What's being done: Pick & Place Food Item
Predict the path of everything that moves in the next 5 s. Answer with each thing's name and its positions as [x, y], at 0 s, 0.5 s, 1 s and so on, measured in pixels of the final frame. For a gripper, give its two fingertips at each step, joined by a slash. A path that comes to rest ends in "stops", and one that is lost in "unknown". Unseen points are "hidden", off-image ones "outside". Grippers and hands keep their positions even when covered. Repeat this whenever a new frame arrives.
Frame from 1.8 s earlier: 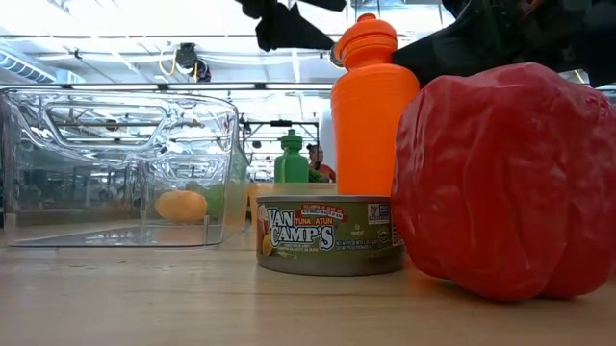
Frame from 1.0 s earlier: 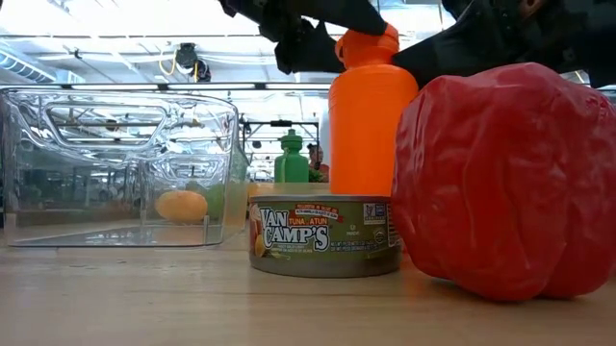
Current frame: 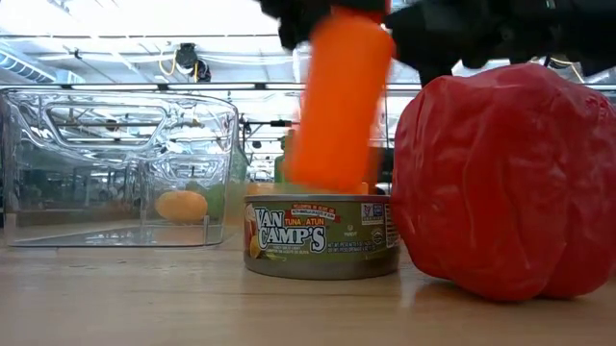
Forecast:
orange water bottle: [342, 88] [325, 19] [333, 96] [335, 146] [329, 160] [329, 169] stops
robot's left gripper: [373, 30]/[383, 3] outside [335, 77]/[348, 70] [334, 117]/[348, 112] [330, 135]/[345, 131] [332, 143]/[349, 139] [333, 144]/[354, 140] [330, 132]/[352, 129] [310, 97]/[328, 90] [262, 59]/[269, 39] [234, 52]/[240, 23]
robot's right gripper: [386, 63]/[379, 78] [405, 23]/[395, 41] [413, 20]/[402, 38] [413, 22]/[402, 39] [412, 23]/[402, 40] [412, 23]/[402, 40] [412, 23]/[402, 40] [412, 23]/[402, 40] [415, 29]/[404, 45] outside outside

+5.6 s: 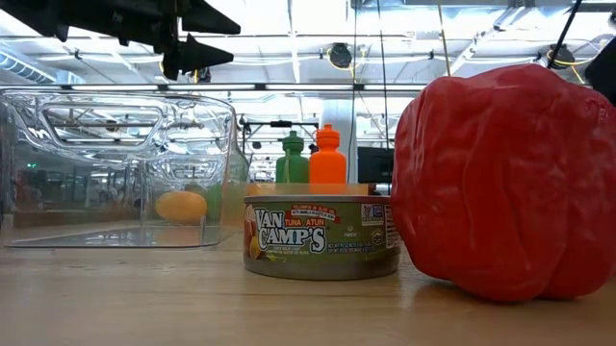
bunch of red grapes: hidden hidden hidden hidden [527, 15] [482, 8] [430, 2] [406, 4] [389, 7] [379, 9] [373, 5]
robot's left gripper: [235, 56]/[242, 29] [236, 56]/[242, 29] [235, 57]/[242, 29] [236, 56]/[242, 30] [238, 67]/[247, 37] [276, 61]/[276, 24] [317, 8]/outside outside outside outside outside
robot's right gripper: outside outside outside outside [595, 21]/[594, 22] outside outside outside outside outside outside

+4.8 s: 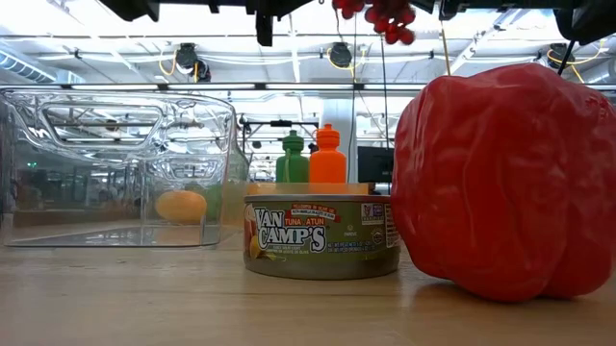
bunch of red grapes: [379, 8] [364, 1] [271, 43] [228, 105] [191, 156] [184, 169] [185, 186] [189, 195] stops
orange fruit: hidden hidden hidden hidden hidden hidden hidden hidden [579, 208] [575, 205] [568, 202]
red bell pepper: [510, 183] [510, 183] [510, 183] [510, 183] [510, 183] [510, 183] [510, 183] [510, 183] [504, 183] [499, 183] [497, 183]
robot's left gripper: outside outside [247, 21]/[247, 21] [195, 97]/[195, 97] [191, 122]/[192, 121] [194, 123]/[198, 121] [188, 129]/[204, 118] [201, 105]/[218, 88] [206, 100]/[221, 81] [208, 106]/[223, 87] [208, 106]/[223, 87]
robot's right gripper: outside outside outside outside outside outside outside [480, 18]/[436, 57] [611, 135]/[514, 157] outside/[504, 188] outside/[507, 209]

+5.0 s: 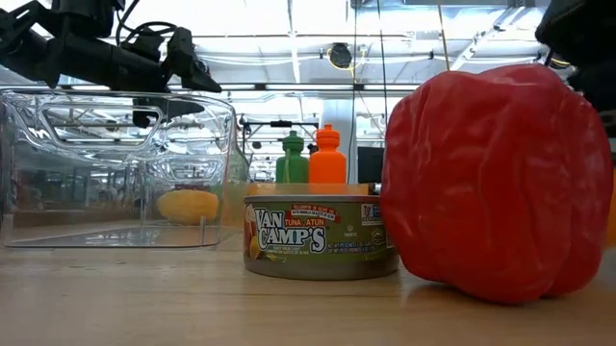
orange fruit: [568, 202] [551, 199] [530, 152] [497, 51] [458, 0] [456, 0] hidden hidden hidden hidden hidden
red bell pepper: [497, 183] [474, 180] [459, 179] [461, 179] [476, 180] stops
robot's left gripper: [208, 106]/[223, 87] [208, 107]/[223, 87] [208, 107]/[223, 88] [221, 97]/[230, 73] [271, 17]/outside outside outside outside outside outside outside
robot's right gripper: outside/[507, 209] [612, 228]/[499, 221] [576, 223]/[509, 219] [552, 50]/[488, 78] outside/[464, 2] outside outside outside outside outside outside

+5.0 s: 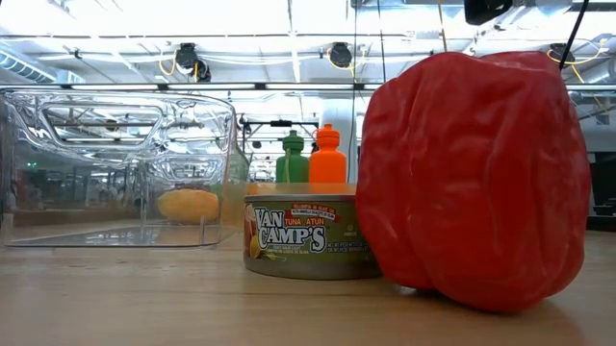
orange fruit: hidden hidden hidden hidden hidden hidden hidden hidden [248, 103] [239, 140] [230, 178]
robot's left gripper: outside outside outside outside outside outside outside [307, 12]/outside [235, 124]/[253, 118] [215, 163]/[234, 157] [216, 193]/[236, 190]

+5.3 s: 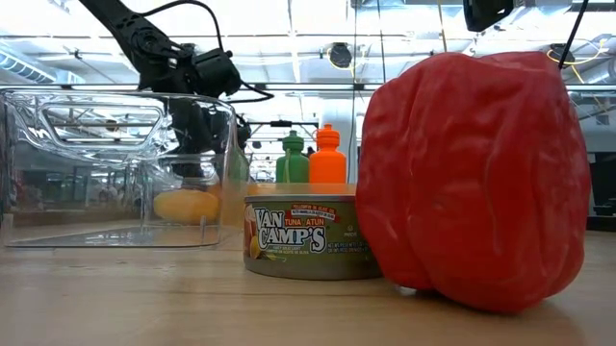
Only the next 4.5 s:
red bell pepper: [474, 181] [474, 181] [474, 181] [469, 181] [453, 178] [437, 176] [421, 174] [423, 174] [425, 175] [429, 175]
tuna can: [321, 237] [321, 237] [321, 237] [321, 237] [314, 237] [306, 236] [298, 235] stops
robot's left gripper: [213, 194]/[242, 189] [224, 160]/[247, 147] [249, 76]/[262, 44] [251, 71]/[265, 38] [251, 71]/[265, 38] [251, 71]/[265, 38] [251, 76]/[263, 38] [258, 88]/[254, 33] [287, 21]/outside [353, 119]/[366, 32]
robot's right gripper: outside outside [583, 103]/[462, 140] [591, 148]/[435, 191] [538, 165]/[406, 190] [483, 180]/[438, 187] [463, 175]/[446, 178] [472, 154]/[429, 164] [489, 149]/[417, 167] [494, 149]/[416, 167]

